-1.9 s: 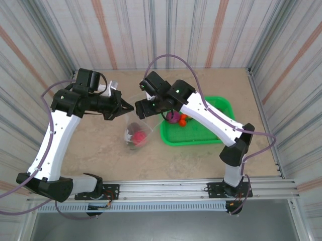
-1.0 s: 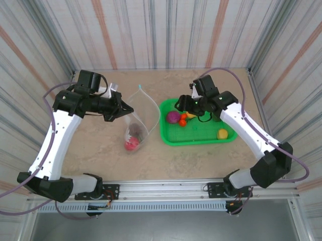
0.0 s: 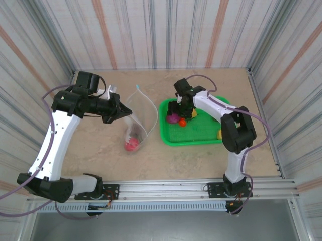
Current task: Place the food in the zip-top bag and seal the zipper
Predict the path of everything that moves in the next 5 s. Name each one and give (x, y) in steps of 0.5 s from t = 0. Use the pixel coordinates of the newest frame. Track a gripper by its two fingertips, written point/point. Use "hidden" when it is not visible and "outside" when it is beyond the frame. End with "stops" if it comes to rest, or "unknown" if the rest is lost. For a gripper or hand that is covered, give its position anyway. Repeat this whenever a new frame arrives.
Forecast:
clear zip-top bag: (140, 118) (140, 118) (140, 119) (141, 118) (142, 118) (142, 119) (142, 119) (143, 120) (145, 120) (147, 119) (148, 120)
purple onion: (173, 117) (173, 116) (175, 114) (177, 104) (155, 105) (144, 107) (142, 122) (142, 131) (144, 130) stops
robot's left gripper: (131, 113)/(131, 113) (131, 114)/(131, 114) (130, 115)/(131, 115) (134, 113)/(134, 113) (136, 108)/(136, 108) (134, 109)/(134, 109) (133, 110)/(133, 110) (136, 112)/(136, 112) (136, 117)/(136, 117) (145, 110)/(145, 110) (147, 113)/(147, 113)
robot's right gripper: (168, 114)/(180, 117) (168, 116)/(181, 118) (170, 115)/(181, 116) (173, 105)/(185, 105) (153, 101)/(164, 96) (140, 113)/(152, 106) (137, 110)/(153, 102) (160, 99)/(177, 96) (189, 126)/(206, 127) (194, 126)/(212, 127) (208, 126)/(224, 130)

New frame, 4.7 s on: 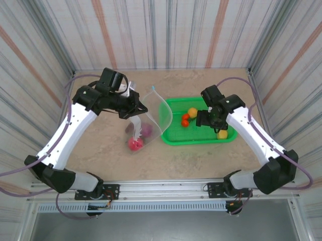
yellow lemon: (222, 134) (220, 135) (218, 135) (216, 136) (213, 136) (208, 136) (206, 135) (206, 130) (191, 107) (163, 106) (154, 127)
robot's right gripper: (199, 123)/(217, 126) (209, 127)/(225, 131) (207, 127)/(222, 131) (205, 128)/(221, 132) (203, 130)/(219, 134) (198, 132)/(214, 137) (198, 138)/(212, 139) (199, 130)/(211, 131) (183, 100)/(196, 101) (153, 105)/(165, 106) (149, 111)/(165, 111)

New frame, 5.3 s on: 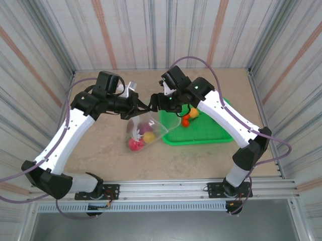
green avocado: hidden (217, 115) (217, 115) (217, 115) (217, 115) (216, 112) (216, 110) (205, 102) (174, 93) (156, 111) (148, 121)
robot's left gripper: (149, 110)/(149, 110) (147, 109)/(147, 109) (146, 110)/(146, 110) (145, 114)/(145, 114) (145, 116)/(145, 116) (145, 117)/(145, 117) (145, 118)/(145, 118) (146, 114)/(146, 113) (146, 111)/(146, 110) (145, 110)/(145, 110) (142, 112)/(142, 112)
robot's right gripper: (150, 109)/(165, 110) (183, 95)/(197, 99) (203, 116)/(219, 118) (207, 115)/(222, 115) (209, 117)/(222, 116) (210, 113)/(219, 113) (211, 110)/(220, 110) (198, 103)/(208, 103) (172, 97)/(180, 96) (152, 117)/(160, 115) (143, 125)/(155, 121)

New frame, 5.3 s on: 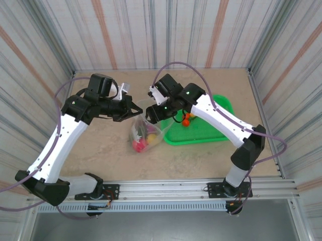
orange fruit: (193, 112) (193, 112) (193, 112) (193, 112) (193, 112) (194, 112) (185, 112) (168, 113) (151, 114) (148, 117) (147, 133)
robot's right gripper: (147, 121)/(159, 116) (165, 101)/(177, 99) (187, 110)/(200, 111) (188, 108)/(200, 109) (188, 112)/(199, 112) (191, 112)/(199, 111) (193, 111)/(201, 111) (184, 97)/(192, 98) (146, 115)/(152, 115) (147, 119)/(154, 120) (142, 118)/(151, 118)

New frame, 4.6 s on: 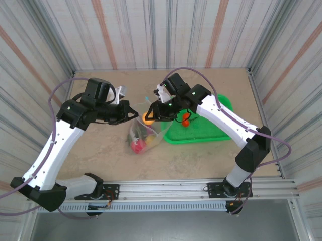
orange fruit: (148, 118) (147, 136) (148, 143) stops
red tomatoes on a stem: (187, 119) (187, 119) (187, 119) (187, 119) (187, 119) (187, 119) (187, 120) hidden (185, 108) (162, 110) (148, 115)
robot's right gripper: (147, 119)/(155, 120) (140, 120)/(152, 118) (144, 115)/(158, 114) (165, 97)/(177, 99) (180, 120)/(192, 120) (181, 125)/(191, 123) (182, 124)/(189, 123) (185, 122)/(189, 121) (183, 106)/(188, 106) (155, 103)/(158, 104) (150, 117)/(152, 119)

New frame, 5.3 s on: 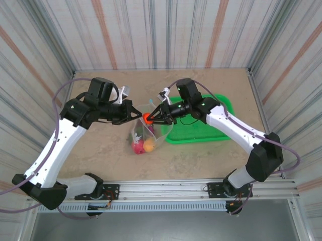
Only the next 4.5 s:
clear zip-top bag: (149, 126) (148, 126) (149, 127) (148, 126) (148, 126) (149, 126) (150, 126) (150, 126) (148, 119) (146, 106)
purple onion: (148, 132) (148, 132) (148, 131) (148, 131) (147, 130) (147, 128) (148, 127) (148, 127) (147, 119) (144, 101)
green avocado: (140, 132) (140, 132) (140, 132) (140, 132) (140, 132) (141, 132) (142, 132) (142, 132) (141, 126) (141, 111)
orange fruit: (148, 146) (148, 145) (148, 145) (148, 145) (149, 144) (152, 142) (153, 142) (153, 143) (153, 135) (155, 118)
red tomatoes on a stem: (148, 119) (147, 119) (152, 133) (152, 136) (152, 134) (153, 132) (154, 132) (154, 132) (152, 124) (149, 107)
red radish with leaves: (138, 147) (138, 147) (137, 147) (137, 147) (138, 146) (141, 145) (141, 145) (141, 145) (143, 138) (147, 122)
dark purple vegetable: hidden hidden hidden hidden hidden (133, 128) (133, 128) (133, 128) (132, 121) (132, 106)
robot's left gripper: (141, 115)/(141, 115) (140, 115)/(140, 115) (139, 115)/(139, 115) (139, 115)/(140, 115) (140, 114)/(140, 114) (140, 114)/(142, 113) (137, 114)/(141, 113) (137, 115)/(140, 114) (134, 112)/(138, 111) (112, 104)/(117, 104)
robot's right gripper: (148, 120)/(150, 122) (142, 119)/(147, 121) (150, 115)/(158, 117) (159, 113)/(168, 109) (154, 106)/(154, 106) (152, 103)/(152, 103) (156, 104)/(161, 102) (156, 108)/(161, 106) (153, 104)/(153, 104) (142, 83)/(142, 83)

